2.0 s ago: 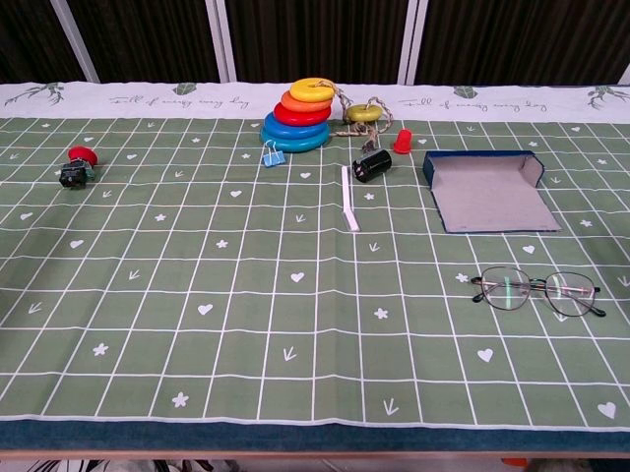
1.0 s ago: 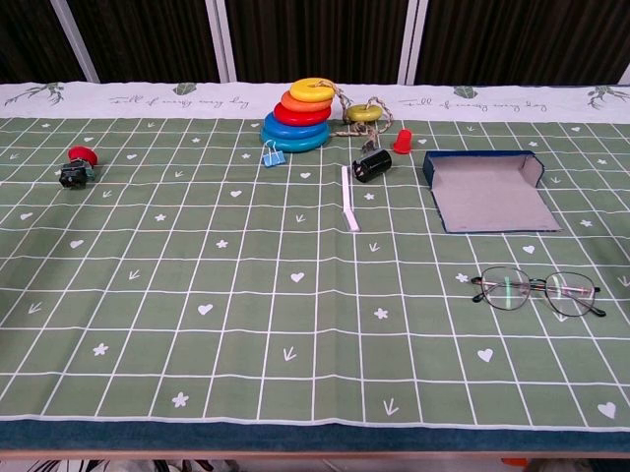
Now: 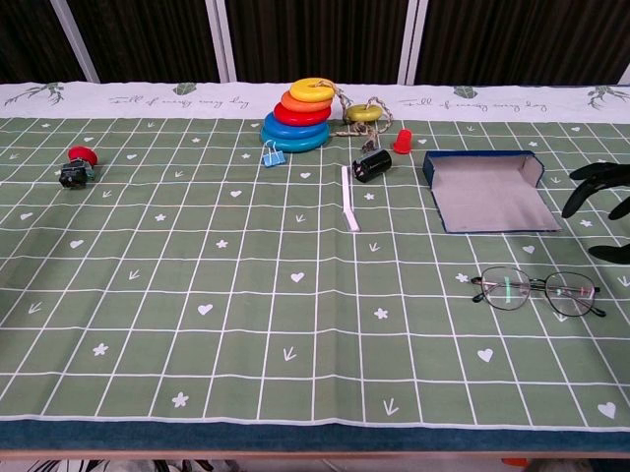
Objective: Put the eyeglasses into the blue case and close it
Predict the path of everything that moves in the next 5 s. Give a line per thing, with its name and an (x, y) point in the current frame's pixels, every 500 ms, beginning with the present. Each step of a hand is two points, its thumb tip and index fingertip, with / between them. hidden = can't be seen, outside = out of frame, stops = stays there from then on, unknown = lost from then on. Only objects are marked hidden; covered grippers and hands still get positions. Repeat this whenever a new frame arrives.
thin-framed eyeglasses: (538, 291) (538, 291) (538, 291) (538, 291) (538, 290) (538, 287) (536, 286) (533, 272) (532, 226) (526, 191) (511, 180)
five-fingered robot hand: (590, 251)/(565, 215) (553, 264)/(542, 242) (543, 277)/(537, 261) (538, 280)/(537, 269) (536, 281)/(537, 272) (533, 280)/(537, 273) (532, 279)/(537, 274) (530, 265)/(534, 261) (531, 219)/(534, 216) (524, 185)/(527, 182) (509, 173)/(512, 170)

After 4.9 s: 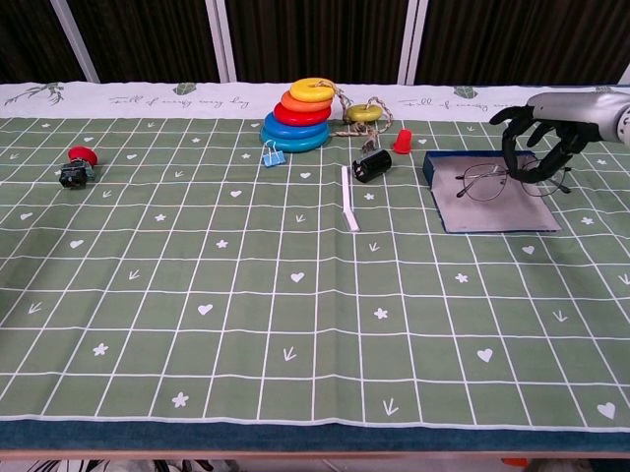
thin-framed eyeglasses: (513, 181) (504, 177) (490, 178) (483, 183) stops
five-fingered robot hand: (511, 174)/(514, 171) (501, 170)/(504, 167) (487, 171)/(489, 168) (480, 170)/(477, 166) (478, 163)/(461, 127) (493, 173)/(462, 116) (515, 206)/(479, 161) (512, 222)/(478, 186) (506, 219)/(475, 185) (507, 210)/(478, 179) (505, 204)/(477, 175)

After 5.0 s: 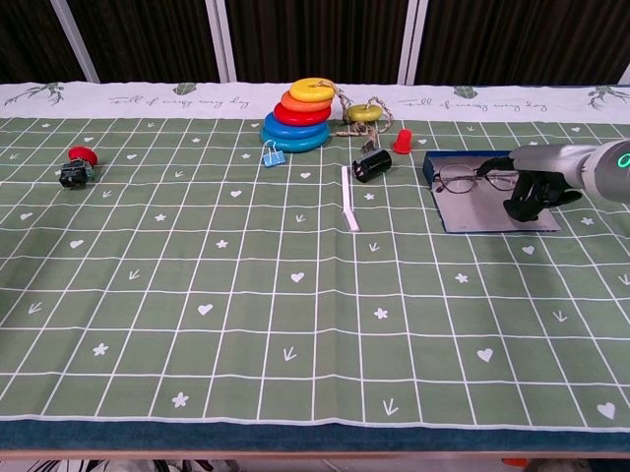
blue folding glasses case: (489, 191) (489, 191) (489, 191) (489, 191) (489, 191) (489, 191) (489, 190) (489, 189) (488, 187) (488, 185) (493, 176)
five-fingered robot hand: (505, 204)/(477, 175) (508, 192)/(482, 170) (504, 194)/(478, 163) (508, 219)/(483, 167) (505, 231)/(482, 173) (502, 234)/(482, 180) (498, 234)/(483, 185) (495, 230)/(482, 188) (494, 227)/(476, 188) (494, 223)/(474, 188) (495, 201)/(474, 186)

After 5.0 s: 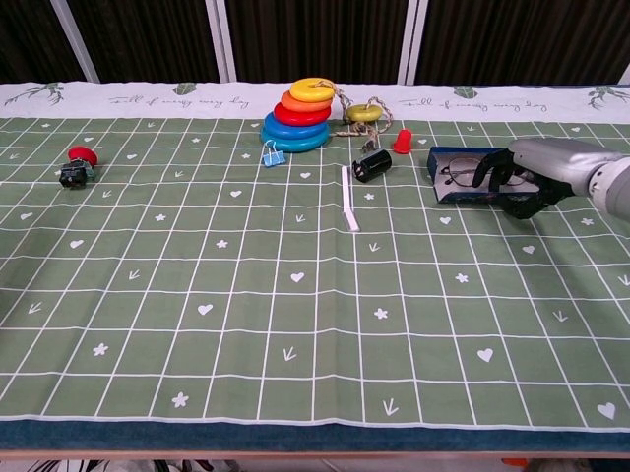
thin-framed eyeglasses: (489, 173) (489, 173) (489, 173) (489, 173) (489, 173) (486, 176) (479, 180) (475, 183) hidden hidden hidden
blue folding glasses case: (493, 176) (493, 176) (493, 176) (493, 176) (493, 176) (491, 178) (487, 181) (480, 186) (468, 190) (461, 185) (468, 181)
five-fingered robot hand: (495, 201)/(474, 186) (491, 202)/(472, 180) (488, 196)/(477, 181) (487, 196)/(478, 184) (484, 200)/(477, 187) (474, 188)/(473, 180) (470, 182)/(468, 173) (461, 180)/(459, 170) (444, 174)/(442, 165) (435, 163)/(433, 155) (441, 157)/(438, 148)

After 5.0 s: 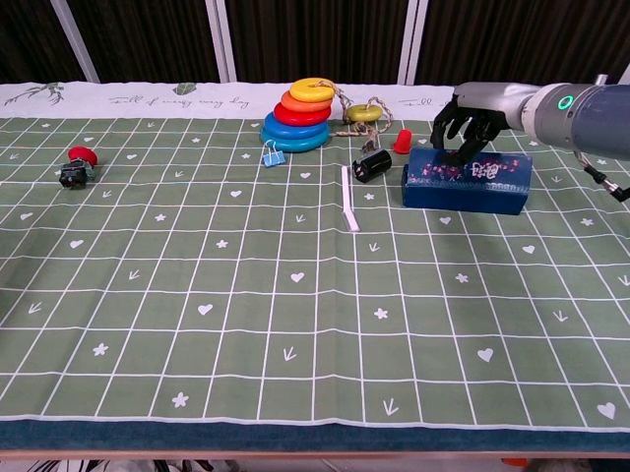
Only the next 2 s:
five-fingered robot hand: (441, 157)/(438, 148) (446, 155)/(431, 147) (452, 153)/(432, 96) (534, 151)/(506, 57) outside

